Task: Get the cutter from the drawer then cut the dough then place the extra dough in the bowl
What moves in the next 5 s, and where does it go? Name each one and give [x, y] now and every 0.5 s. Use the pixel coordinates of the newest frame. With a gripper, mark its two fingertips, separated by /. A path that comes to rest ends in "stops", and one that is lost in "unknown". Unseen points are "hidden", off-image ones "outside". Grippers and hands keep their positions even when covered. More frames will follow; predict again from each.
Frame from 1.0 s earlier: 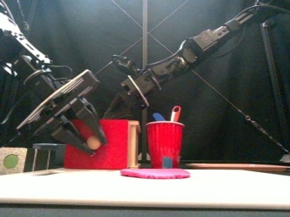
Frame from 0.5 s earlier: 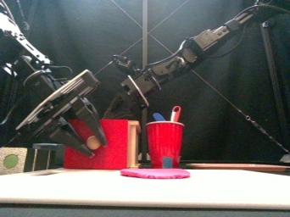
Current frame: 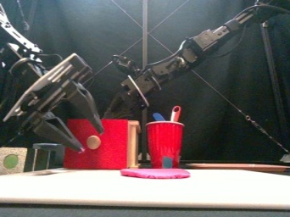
left gripper: [82, 151]/[102, 133] [78, 98]/[88, 82] [78, 81]/[81, 72] [77, 73]/[78, 68] [73, 74]/[74, 69] [71, 73]/[72, 68] [70, 75]/[71, 69] [69, 76]/[70, 71] stops
right gripper: [100, 125]/[102, 123] [100, 124]/[102, 123] [99, 108]/[96, 104] [102, 105]/[96, 100] [104, 112]/[97, 108] [104, 113]/[94, 107] [103, 117]/[97, 113] [104, 124]/[96, 119] [104, 130]/[94, 123] [107, 135]/[99, 130] [107, 135]/[103, 133]

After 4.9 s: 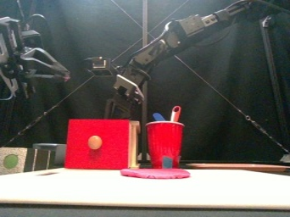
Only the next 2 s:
round metal cutter with handle: hidden hidden [99, 115] [147, 106] [184, 99]
left gripper: [68, 78]/[69, 73] [68, 78]/[69, 73] [67, 81]/[68, 75] [69, 84]/[71, 80] [72, 87]/[73, 83]
right gripper: [108, 137]/[104, 134] [102, 125]/[98, 123] [102, 106]/[98, 103] [147, 96]/[144, 93] [182, 88]/[179, 86]

